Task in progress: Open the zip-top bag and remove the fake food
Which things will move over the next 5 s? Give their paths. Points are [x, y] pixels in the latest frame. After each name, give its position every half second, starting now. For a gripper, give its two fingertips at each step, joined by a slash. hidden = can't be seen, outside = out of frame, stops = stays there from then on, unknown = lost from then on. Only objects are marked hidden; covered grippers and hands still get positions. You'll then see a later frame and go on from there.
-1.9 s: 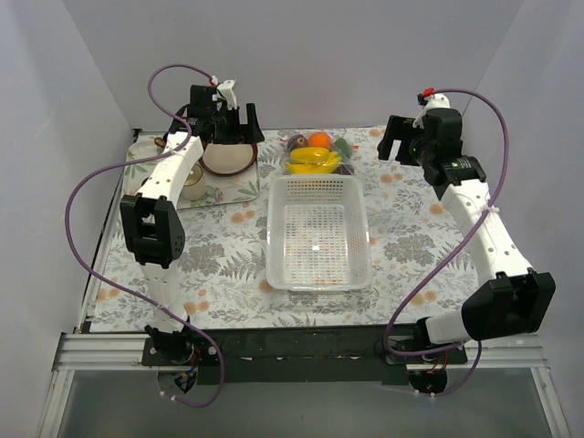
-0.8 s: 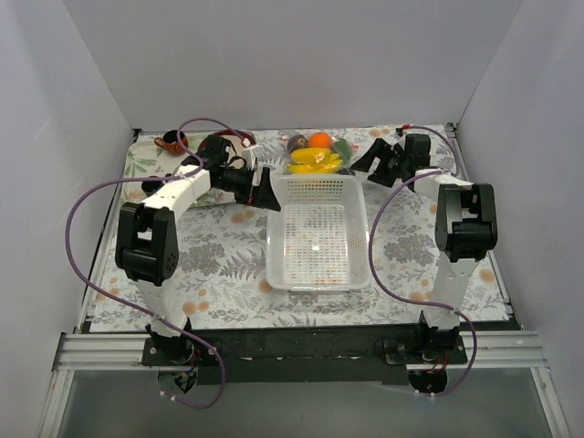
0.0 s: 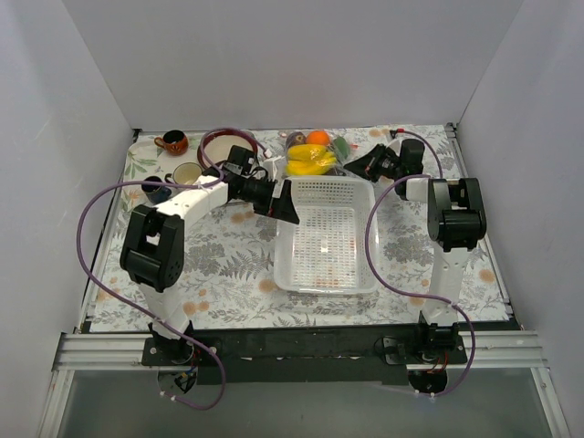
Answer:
clear zip-top bag of fake food: [314, 152] [314, 147] [262, 160] [250, 207] [231, 210] [240, 211] [249, 216] [233, 228] [209, 249] [222, 245] [222, 245]
robot's left gripper: [282, 217]/[299, 221] [249, 148]/[270, 148] [224, 137]/[237, 128] [224, 163]/[222, 159] [243, 170]/[240, 171] [242, 165]/[239, 171] [239, 166]/[239, 166] [212, 152]/[212, 159] [207, 153]/[207, 159] [213, 157]/[213, 163] [192, 174]/[192, 173]
robot's right gripper: [346, 165]/[346, 165] [318, 116]/[318, 116] [275, 122]/[275, 122] [241, 162]/[241, 162] [234, 168]/[234, 168] [240, 170]/[240, 170] [248, 180]/[248, 180] [226, 182]/[226, 182] [214, 220]/[214, 220] [241, 247]/[251, 220] [240, 199]/[254, 179]

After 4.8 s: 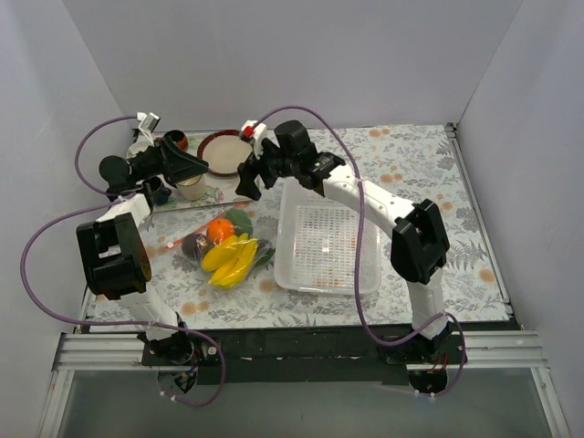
robot's left gripper: [208, 163]/[208, 167] [193, 193]/[192, 188] [225, 75]/[225, 102] [188, 52]/[197, 91] outside/[207, 20] [139, 173]/[165, 170] [161, 232]/[177, 221] [166, 245]/[180, 235] [159, 247]/[173, 237] [175, 246]/[182, 239] [178, 232]/[179, 230]
robot's right gripper: [235, 193]/[249, 171] [234, 216]/[246, 196] [236, 196]/[246, 169] [238, 201]/[248, 175] [238, 201]/[250, 175] [249, 206]/[261, 178] [259, 211]/[273, 182] stops

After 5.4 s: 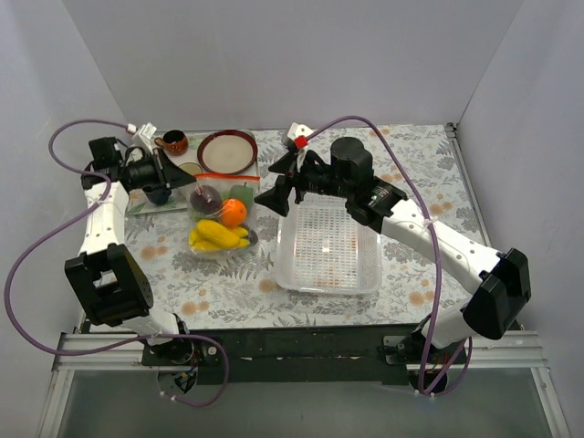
clear zip-top bag of fake food: [224, 215] [235, 187] [232, 197] [229, 209] [242, 220] [242, 217] [245, 226] stops
robot's left gripper: [194, 178]/[196, 178] [214, 162]/[215, 162] [213, 175]/[214, 177] [218, 177]/[219, 179] [226, 180]/[227, 182] [219, 166]/[231, 192] [219, 179]/[231, 205] [217, 179]/[229, 202] [226, 189]/[232, 208] [231, 196]/[231, 197] [231, 196]/[231, 197]
robot's right gripper: [254, 197]/[268, 169] [251, 183]/[265, 151] [241, 187]/[248, 154] [233, 187]/[235, 153] [229, 189]/[229, 175] [229, 186]/[229, 186] [233, 192]/[233, 192] [239, 189]/[239, 189] [239, 190]/[239, 190] [239, 190]/[239, 190] [234, 190]/[234, 173]

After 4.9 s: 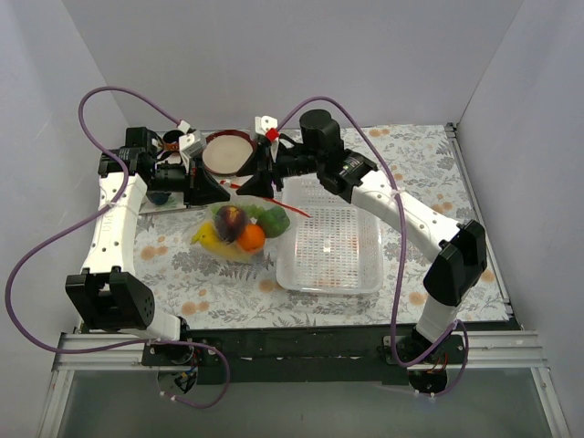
clear zip-top bag of fake food: [246, 224] [246, 224] [246, 225] [246, 225] [247, 222] [238, 214] [235, 214] [225, 214] [231, 215] [238, 216] [239, 216]
robot's left gripper: [230, 196]/[231, 197] [231, 196]/[231, 197] [232, 197]/[232, 198] [232, 194]/[232, 195] [231, 191]/[232, 192] [219, 180]/[219, 181] [210, 180]/[210, 181] [210, 184]/[211, 185] [216, 186]/[217, 187] [222, 188]/[223, 189] [224, 188]/[225, 189]
robot's right gripper: [236, 192]/[236, 175] [228, 191]/[228, 178] [226, 184]/[226, 181] [235, 184]/[235, 182] [269, 197]/[269, 195] [285, 208]/[286, 207] [293, 214]/[293, 213] [297, 220]/[298, 217] [286, 195]/[288, 190] [261, 182]/[261, 182] [261, 194]/[261, 194]

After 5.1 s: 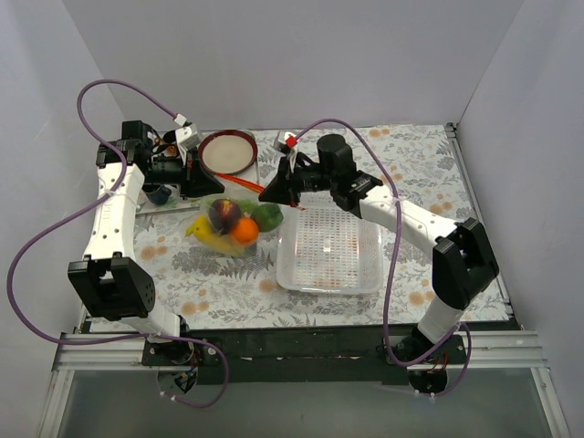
clear zip-top bag of fake food: [239, 215] [239, 216] [237, 219] [240, 219] [248, 217] [258, 215] [259, 216] [262, 222] [254, 228] [214, 238] [237, 258]
white perforated plastic basket: [329, 235] [329, 235] [329, 235] [331, 236] [339, 237] [349, 238] stops
robot's left gripper: [225, 188]/[225, 189] [225, 188]/[226, 189] [224, 192]/[224, 193] [225, 191]/[228, 202] [212, 208]/[218, 217] [206, 227]/[214, 234] [211, 221]/[223, 228] [235, 229]/[246, 235] [246, 223]/[248, 224] [127, 180]/[141, 184] [177, 217]/[188, 223]
robot's right gripper: [258, 198]/[258, 198] [236, 221]/[236, 219] [249, 189]/[257, 169] [243, 195]/[243, 195] [265, 192]/[265, 192] [266, 195]/[266, 195] [266, 200]/[266, 200] [266, 207]/[266, 207] [254, 211]/[254, 211] [214, 224]/[214, 224] [254, 234]/[269, 224]

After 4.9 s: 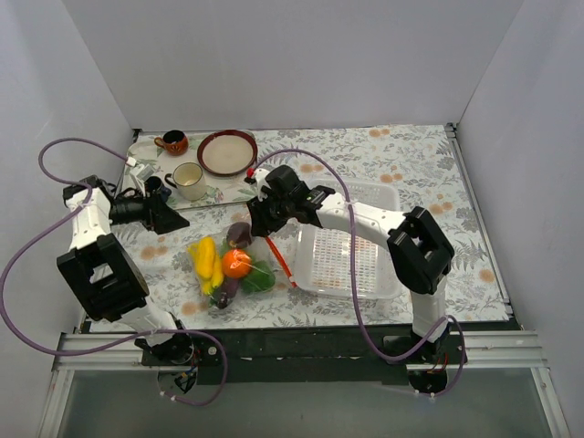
clear zip-top bag of fake food: [237, 258] [240, 259] [246, 255] [246, 250] [243, 249] [240, 251] [236, 254] [230, 249] [228, 251] [228, 255] [229, 260]
white perforated plastic basket: [349, 238] [349, 238] [352, 238] [370, 240] stops
robot's left gripper: [179, 214]/[189, 221] [190, 251]/[200, 257] [206, 262]/[214, 264] [211, 250]/[220, 252] [207, 248]/[215, 255] [205, 248]/[214, 255] [204, 247]/[212, 254] [198, 245]/[207, 253] [200, 245]/[209, 254] [203, 243]/[212, 252] [205, 242]/[214, 251]
robot's right gripper: [251, 234]/[260, 227] [271, 226]/[287, 215] [279, 228]/[293, 218] [293, 233]/[305, 223] [271, 246]/[281, 235] [256, 263]/[264, 241] [256, 265]/[267, 244] [242, 241]/[258, 221] [245, 257]/[254, 234] [253, 270]/[257, 247] [257, 290]/[259, 266]

